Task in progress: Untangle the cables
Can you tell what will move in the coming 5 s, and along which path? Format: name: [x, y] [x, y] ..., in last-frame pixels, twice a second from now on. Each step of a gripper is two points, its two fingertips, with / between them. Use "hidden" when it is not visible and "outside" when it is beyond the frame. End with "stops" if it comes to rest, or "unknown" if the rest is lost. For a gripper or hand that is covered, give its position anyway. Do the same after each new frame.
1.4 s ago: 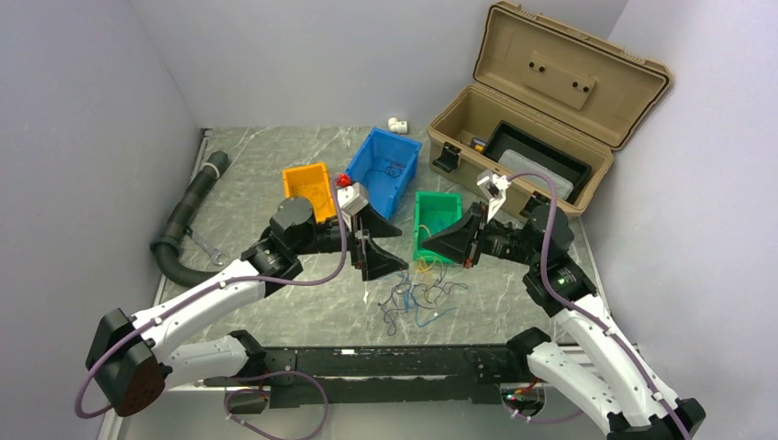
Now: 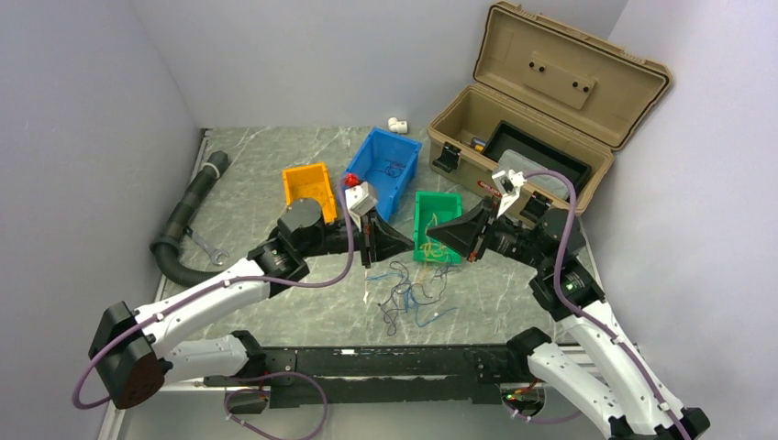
yellow cable: [433, 247] [429, 243] [425, 239] [423, 234] [425, 225] [420, 212] [404, 191] [399, 185] [388, 184] [363, 196] [332, 195]
dark purple cable: [430, 282] [428, 282] [427, 282] [425, 282] [422, 281] [417, 275] [401, 260] [395, 257] [403, 258] [425, 267] [446, 268]
robot's left gripper: [414, 245]/[414, 245] [407, 233]/[418, 263] [424, 224]/[429, 256] [437, 218]/[438, 247] [443, 241]/[443, 243] [428, 225]/[428, 225] [412, 211]/[412, 211] [411, 210]/[411, 210] [377, 180]/[377, 180] [256, 150]/[256, 150] [237, 148]/[237, 148]
robot's right gripper: [428, 229]/[428, 229] [426, 230]/[426, 230] [424, 230]/[424, 229] [420, 224]/[420, 224] [423, 212]/[423, 212] [428, 224]/[445, 207] [411, 261]/[427, 249] [391, 264]/[404, 249] [408, 246]/[408, 246] [455, 261]/[455, 261] [476, 266]/[477, 266]

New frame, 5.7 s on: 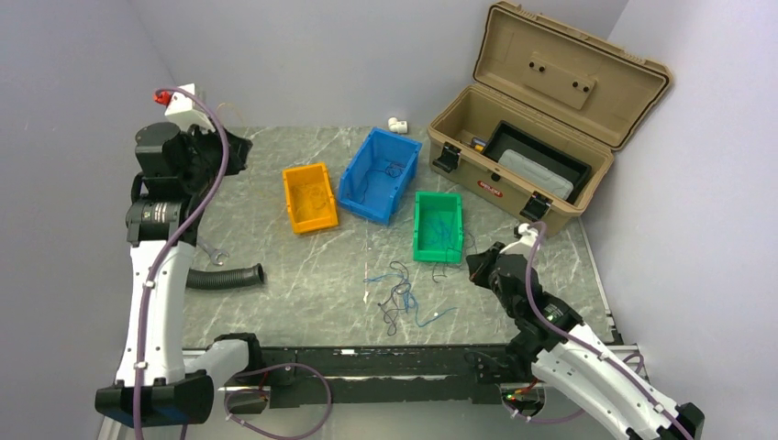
yellow cable: [237, 134] [247, 98] [253, 79] [262, 83] [271, 86] [277, 75] [292, 113] [298, 158] [303, 180] [307, 192] [310, 196]
robot's left gripper: [249, 141]/[249, 141] [267, 112]/[267, 112] [270, 84]/[270, 84] [279, 91]/[279, 91] [285, 88]/[285, 88] [285, 68]/[285, 68] [302, 116]/[302, 116] [301, 152]/[301, 152] [279, 163]/[279, 163] [289, 172]/[289, 172] [311, 175]/[311, 175]
robot's right gripper: [470, 257]/[470, 257] [457, 251]/[457, 251] [453, 241]/[454, 241] stops

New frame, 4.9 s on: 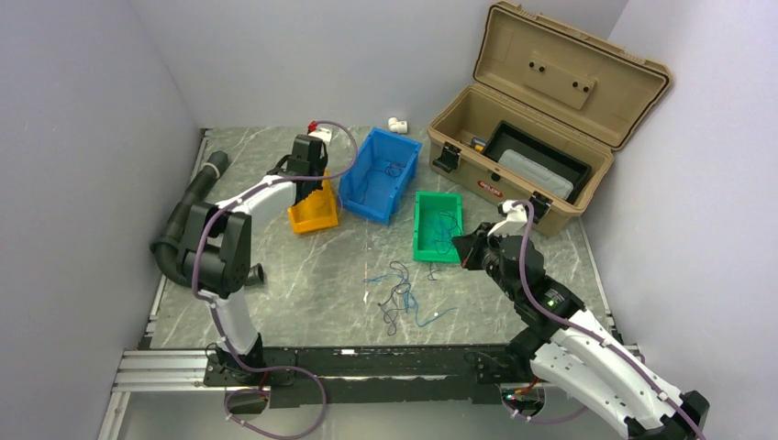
dark purple cable: [442, 243] [442, 243] [442, 243] [442, 243] [433, 219] [420, 185] [407, 152] [398, 139] [397, 115] [394, 118] [389, 163]
robot's left gripper: [311, 177]/[311, 177] [318, 171]/[318, 171] [313, 197]/[314, 197] [307, 183]/[320, 183] [293, 192]/[325, 192] [308, 207]/[340, 213] [320, 216]/[348, 228] [321, 216]/[348, 228] [311, 217]/[341, 225] stops
robot's right gripper: [455, 238]/[455, 238] [456, 237]/[456, 237] [456, 236]/[456, 236] [456, 236]/[456, 236] [455, 237]/[456, 237] [427, 225]/[427, 225] [420, 155]/[420, 154] [412, 139]/[413, 139] [414, 104]/[414, 104] [399, 103]/[400, 103] [405, 141]/[406, 141]

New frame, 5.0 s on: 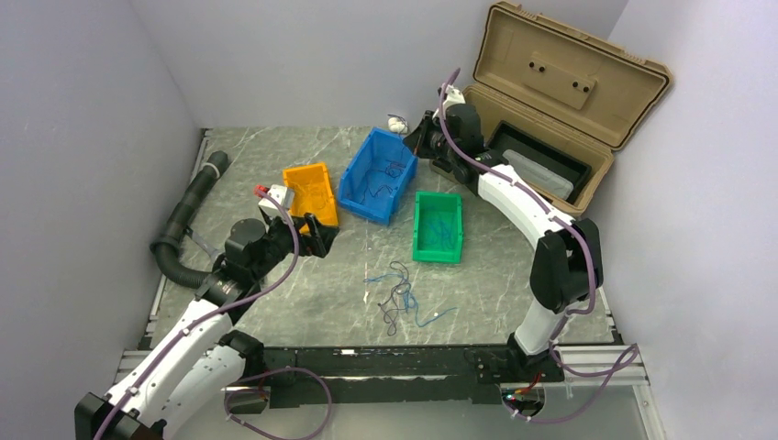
dark purple cable: [389, 164] [384, 180] stops
dark purple cable: [394, 299] [394, 299] [394, 299] [394, 299] [394, 299] [394, 299] [394, 299] [393, 297] [391, 297] [389, 297] [360, 281]
blue cable: [412, 301] [412, 301] [412, 301] [412, 301] [412, 301] [412, 301] [412, 301] [411, 297] [410, 294] [409, 293] [381, 277]
robot's left gripper: [307, 219]/[337, 227] [309, 223]/[339, 230] [309, 226]/[339, 233] [298, 232]/[330, 231] [353, 262]/[377, 271] [364, 269]/[386, 280] [366, 290]/[386, 299] [365, 296]/[386, 302] [377, 302]/[399, 308] [378, 288]/[397, 291] [373, 269]/[373, 269]
robot's right gripper: [406, 141]/[406, 141] [385, 157]/[386, 157] [382, 160]/[391, 160] [394, 170]/[427, 168] [416, 255]/[441, 250] [406, 300]/[423, 293] [404, 301]/[412, 297] [405, 286]/[405, 286] [405, 285]/[405, 285] [405, 281]/[405, 281] [435, 259]/[435, 259]

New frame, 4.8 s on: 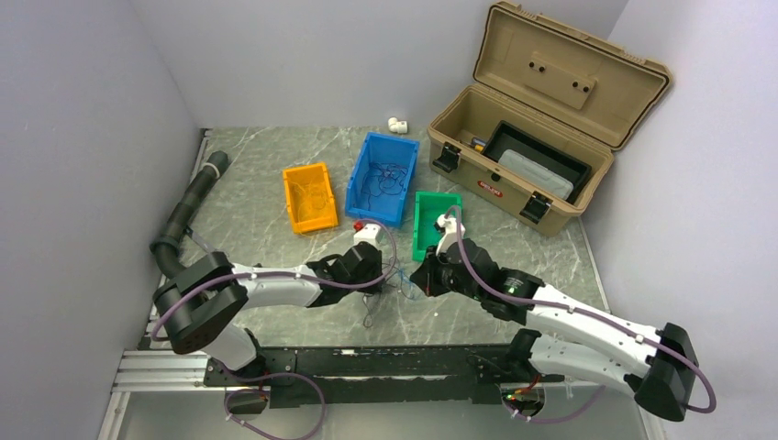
dark purple cable: [378, 292] [331, 263] [344, 258] [348, 254] [349, 252] [328, 226] [313, 197] [353, 181] [383, 177] stops
blue cable: [404, 286] [346, 264] [362, 273] [359, 267] [362, 267] [408, 254] [453, 238] [453, 226] [450, 214] [444, 208] [439, 227]
robot's left gripper: [384, 279]/[384, 279] [336, 249]/[336, 249] [351, 251]/[351, 251] [357, 246]/[357, 246] [366, 245]/[366, 245] [335, 193]/[335, 193] [317, 181]/[317, 181] [360, 158]/[360, 158] [384, 145]/[392, 144] [368, 151]/[388, 150] [347, 159]/[370, 161]
robot's right gripper: [412, 276]/[412, 276] [482, 235]/[483, 235] [398, 271]/[416, 258] [370, 296]/[384, 268] [354, 282]/[368, 259] [396, 261]/[396, 261] [444, 252]/[444, 252] [456, 231]/[456, 231] [446, 215]/[447, 215] [430, 211]/[431, 211] [433, 218]/[433, 218]

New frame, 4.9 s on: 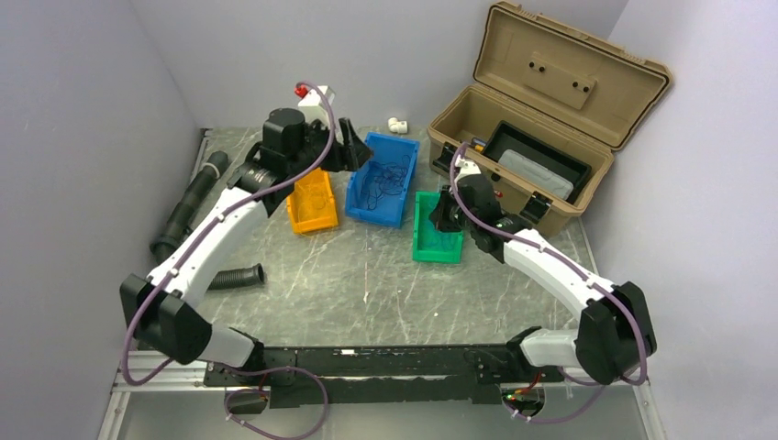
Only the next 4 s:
robot's left gripper: [349, 150]/[373, 153] [331, 190]/[357, 193] [301, 212]/[333, 215] [291, 243]/[322, 244] [265, 240]/[300, 241] [236, 237]/[272, 233] [227, 224]/[262, 219] [229, 223]/[263, 219] [235, 212]/[270, 212]
robot's right gripper: [431, 216]/[431, 216] [435, 237]/[435, 237] [432, 213]/[459, 211] [465, 218]/[502, 220] [491, 227]/[527, 237] [511, 223]/[545, 236] [501, 211]/[535, 218] stops

